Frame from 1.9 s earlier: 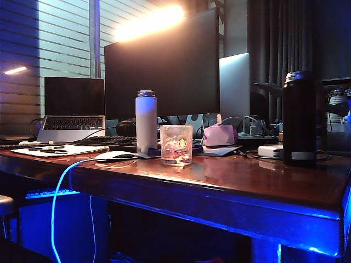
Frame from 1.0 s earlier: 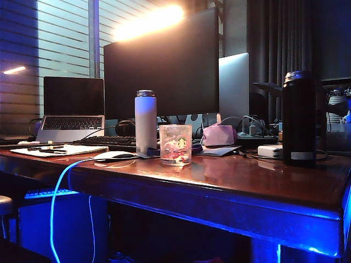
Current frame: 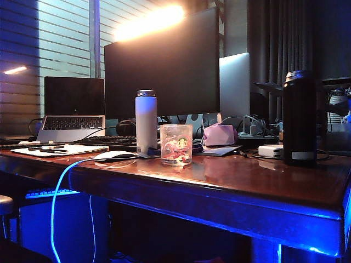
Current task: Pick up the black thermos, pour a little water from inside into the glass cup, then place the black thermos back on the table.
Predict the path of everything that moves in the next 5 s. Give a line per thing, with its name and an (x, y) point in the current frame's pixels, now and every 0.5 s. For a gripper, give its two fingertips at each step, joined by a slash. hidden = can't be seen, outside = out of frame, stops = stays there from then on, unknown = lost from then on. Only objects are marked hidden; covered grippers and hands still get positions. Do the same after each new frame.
robot's right gripper: outside outside (329, 57)/outside (308, 62)/(349, 70) (286, 77)/(330, 80) (285, 104)/(330, 104) (283, 116)/(327, 113) (291, 117)/(335, 114) (288, 113)/(331, 111) (282, 116)/(323, 114) (288, 116)/(328, 114)

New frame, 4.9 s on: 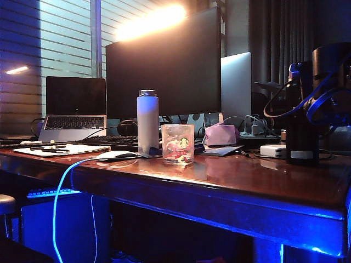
black thermos: (302, 118) (301, 118) (301, 118) (292, 117) (279, 111) (261, 104) (253, 106) (235, 110) (225, 107) (220, 113) (215, 116)
robot's right gripper: (288, 116)/(328, 113) (287, 115)/(317, 114) (287, 116)/(315, 115) (278, 115)/(306, 113) (268, 109)/(295, 107) (247, 104)/(272, 102) (239, 106)/(264, 103) (222, 109)/(246, 107) (214, 108)/(237, 106) (209, 115)/(232, 111) (204, 117)/(226, 110)

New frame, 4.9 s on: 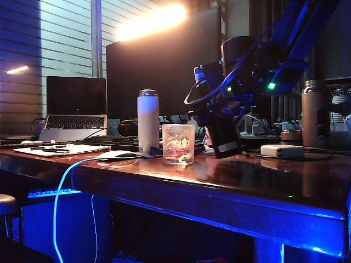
robot's right gripper: (203, 117)/(225, 111) (204, 118)/(225, 110) (201, 116)/(221, 107) (199, 116)/(219, 106) (197, 117)/(216, 106) (197, 119)/(215, 106) (199, 118)/(217, 105) (199, 118)/(216, 104) (199, 124)/(216, 109) (203, 125)/(217, 108) (206, 128)/(218, 109)

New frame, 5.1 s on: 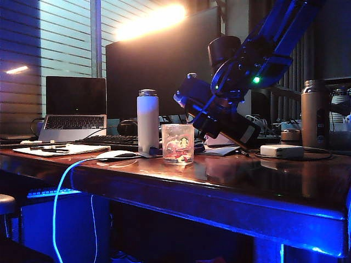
robot's right gripper: (207, 127)/(218, 109) (207, 127)/(218, 108) (208, 127)/(218, 108) (208, 128)/(218, 108) (209, 128)/(218, 107) (209, 126)/(217, 106) (209, 126)/(217, 105) (209, 126)/(217, 105) (208, 127)/(217, 108) (205, 126)/(219, 109) (208, 118)/(226, 104)

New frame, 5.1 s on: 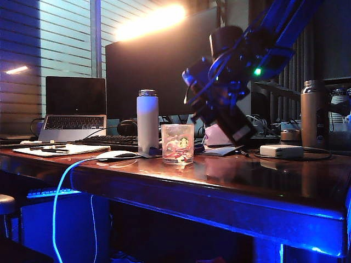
black thermos: (218, 109) (220, 94) (231, 92) (248, 103) (248, 113) (249, 116) (251, 118) stops
robot's right gripper: (208, 115)/(226, 101) (209, 92)/(229, 79) (217, 94)/(238, 85) (230, 103)/(253, 97) (229, 110)/(253, 108) (229, 114)/(253, 114) (230, 116)/(256, 116) (224, 100)/(258, 99) (226, 80)/(260, 80) (232, 31)/(268, 33) outside

